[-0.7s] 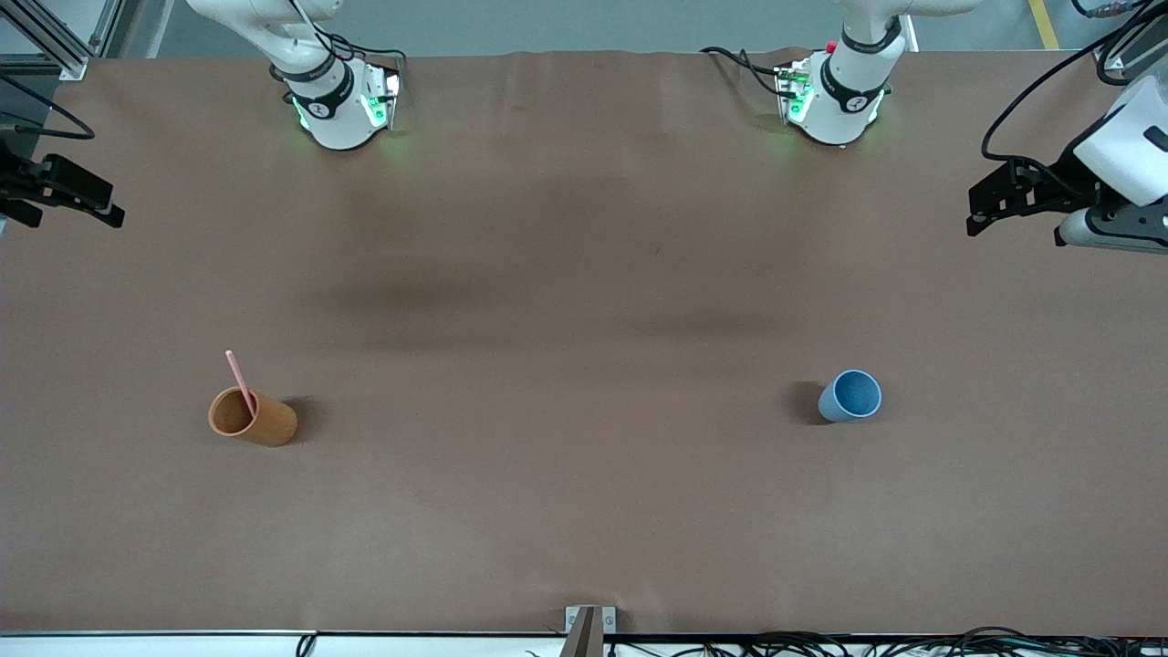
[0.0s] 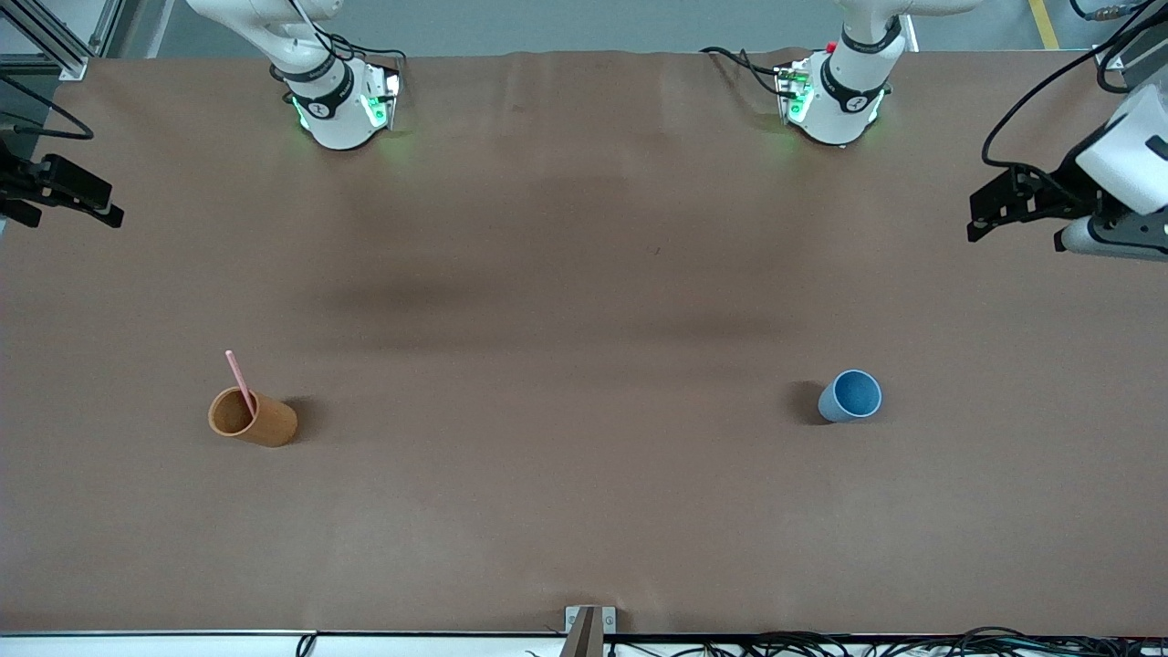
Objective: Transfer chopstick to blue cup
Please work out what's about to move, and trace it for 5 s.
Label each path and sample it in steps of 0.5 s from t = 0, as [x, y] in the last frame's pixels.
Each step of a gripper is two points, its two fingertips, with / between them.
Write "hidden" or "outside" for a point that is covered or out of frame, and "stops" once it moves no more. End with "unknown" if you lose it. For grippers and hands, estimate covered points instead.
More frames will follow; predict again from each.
pink chopstick: [245, 389] [245, 389] [245, 389] [245, 389] [245, 389] [234, 382] [223, 376] [170, 310] [152, 261] [173, 274] [258, 300]
blue cup: [850, 396] [850, 396] [850, 396] [846, 397] [840, 400] [743, 378] [644, 355] [614, 349] stops
robot's left gripper: [972, 236]/[1052, 244] [916, 356]/[980, 360] [862, 390]/[914, 393] [855, 397]/[889, 397] [859, 402]/[862, 402] [752, 375]/[755, 374] [651, 348]/[653, 347] [631, 345]/[633, 344] [630, 346]/[635, 344] [647, 359]/[687, 345] [783, 347]/[848, 337]
robot's right gripper: [41, 219]/[117, 220] [41, 234]/[117, 234] [125, 320]/[186, 322] [192, 341]/[238, 342] [213, 352]/[244, 352] [226, 357]/[231, 357] [199, 346]/[205, 346] [115, 255]/[122, 256] [95, 211]/[103, 211] [97, 220]/[104, 220] [225, 247]/[232, 247]

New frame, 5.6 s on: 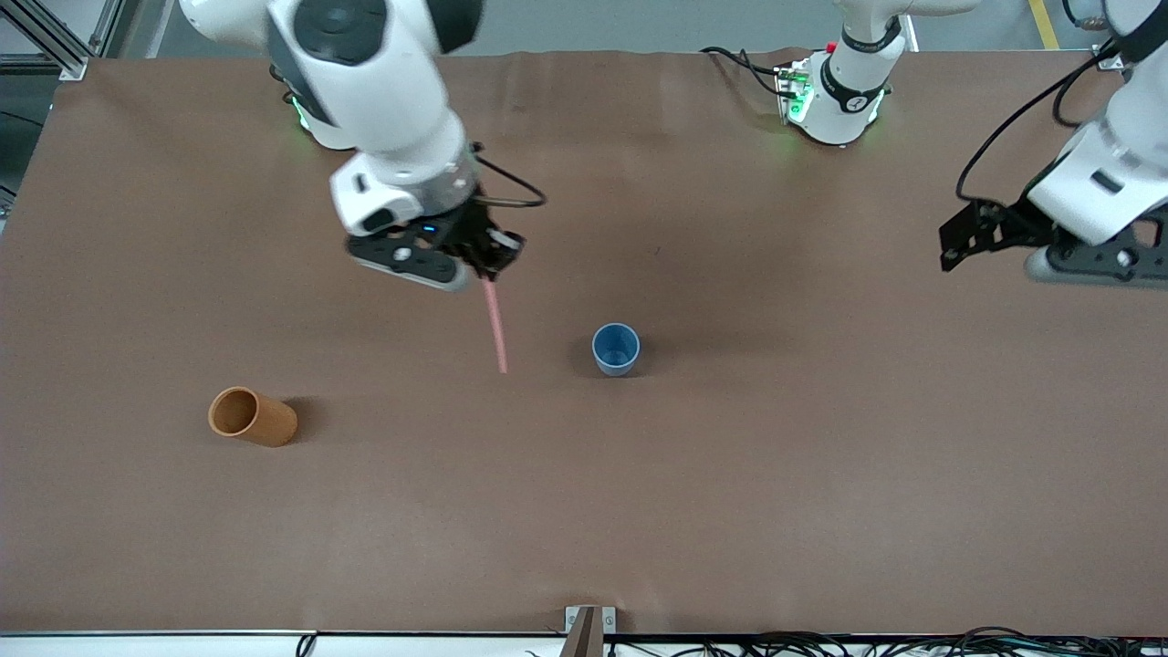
pink chopstick: [495, 323] [550, 318] [605, 313] [619, 314] stops
robot's left gripper: [947, 265]/[1025, 270] [959, 227]/[1040, 233] [958, 227]/[1037, 233] [967, 229]/[1046, 233] stops
robot's right gripper: [489, 273]/[495, 274] [595, 272]/[601, 274] [611, 269]/[616, 271] [614, 276]/[620, 278] [591, 287]/[630, 299] [420, 281]/[483, 304] [173, 227]/[243, 244] [41, 184]/[117, 197] [12, 195]/[93, 204] [19, 202]/[100, 207] [21, 206]/[103, 209]

